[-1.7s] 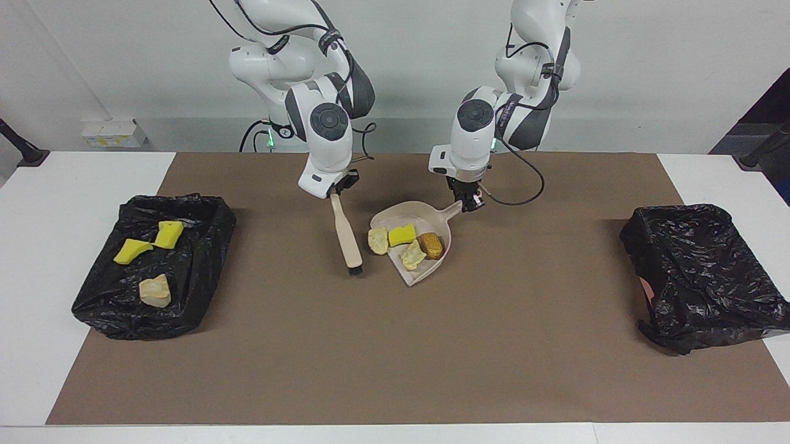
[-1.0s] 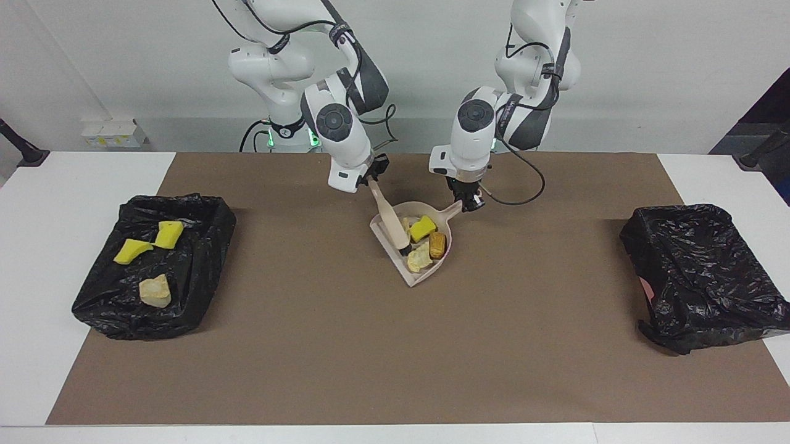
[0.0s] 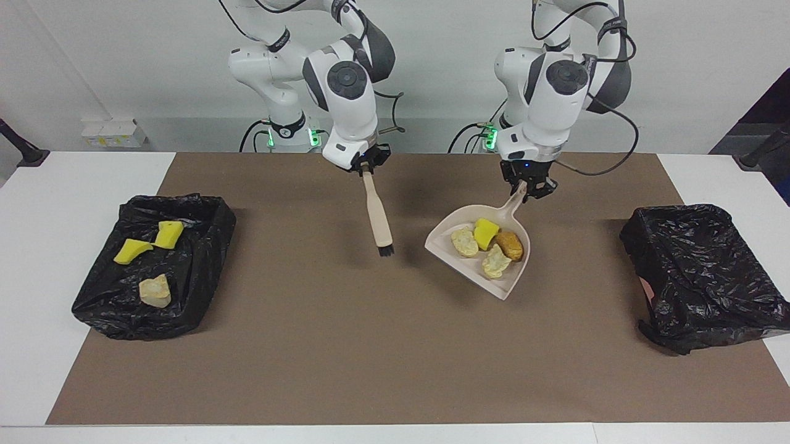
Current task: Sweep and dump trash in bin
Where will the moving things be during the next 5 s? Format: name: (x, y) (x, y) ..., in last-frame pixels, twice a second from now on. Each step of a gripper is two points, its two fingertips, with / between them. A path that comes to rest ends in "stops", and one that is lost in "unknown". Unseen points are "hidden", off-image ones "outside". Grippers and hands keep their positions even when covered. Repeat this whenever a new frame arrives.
beige hand brush: (378, 213) (410, 200) (427, 193) stops
beige dustpan: (483, 245) (585, 249) (721, 250) (759, 245) (750, 235) (757, 235) (766, 244) (780, 243) (758, 249) (728, 242) (671, 249)
yellow sponge piece: (485, 232) (574, 236) (697, 239) (750, 237) (741, 221) (730, 219) (737, 229) (748, 244) (692, 257) (675, 258) hidden
brown bread nugget: (509, 245) (609, 242) (735, 238) (781, 234) (766, 234) (741, 240) (734, 259) (709, 299) (701, 304) stops
pale rounded bread piece: (464, 242) (559, 249) (691, 256) (736, 250) (708, 233) (674, 239) (666, 244) (665, 244) (665, 244) hidden hidden
pale ragged bread piece: (495, 261) (605, 264) (748, 264) (782, 258) (745, 250) (711, 252) (704, 262) (712, 272) (713, 274) hidden hidden
robot's left gripper: (516, 194)/(527, 199) (590, 187)/(603, 191) (695, 186)/(710, 187) (754, 183)/(771, 185) (786, 166)/outside outside outside outside outside (771, 170)/outside (670, 178)/(686, 181)
robot's right gripper: (362, 174)/(371, 172) (402, 165)/(411, 164) (418, 163)/(426, 162) (403, 159)/(428, 158) (371, 149)/(404, 144) (301, 160)/(339, 149) (217, 164)/(261, 155) (167, 160)/(211, 158) (172, 159)/(216, 159) stops

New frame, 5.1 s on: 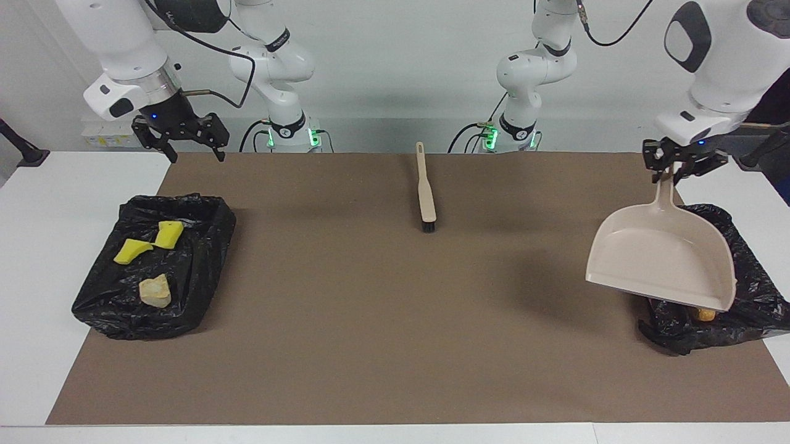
beige dustpan: (663, 250) (541, 263) (465, 302) (441, 307) (423, 310) stops
robot's left gripper: (651, 179)/(667, 182) (521, 199)/(535, 199) (442, 244)/(453, 243) (428, 257)/(439, 257) (412, 251)/(423, 251) (413, 254)/(424, 255) (429, 255)/(462, 254) (499, 241)/(534, 235) (558, 196)/(597, 193) (596, 170)/(635, 167) (619, 160)/(660, 158)

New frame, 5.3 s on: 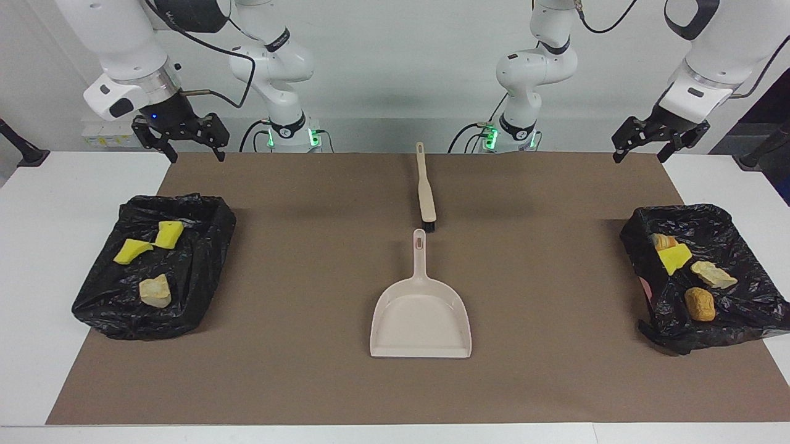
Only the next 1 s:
robot's left gripper: (619, 159)/(660, 158) (627, 147)/(669, 146) (624, 135)/(666, 134)

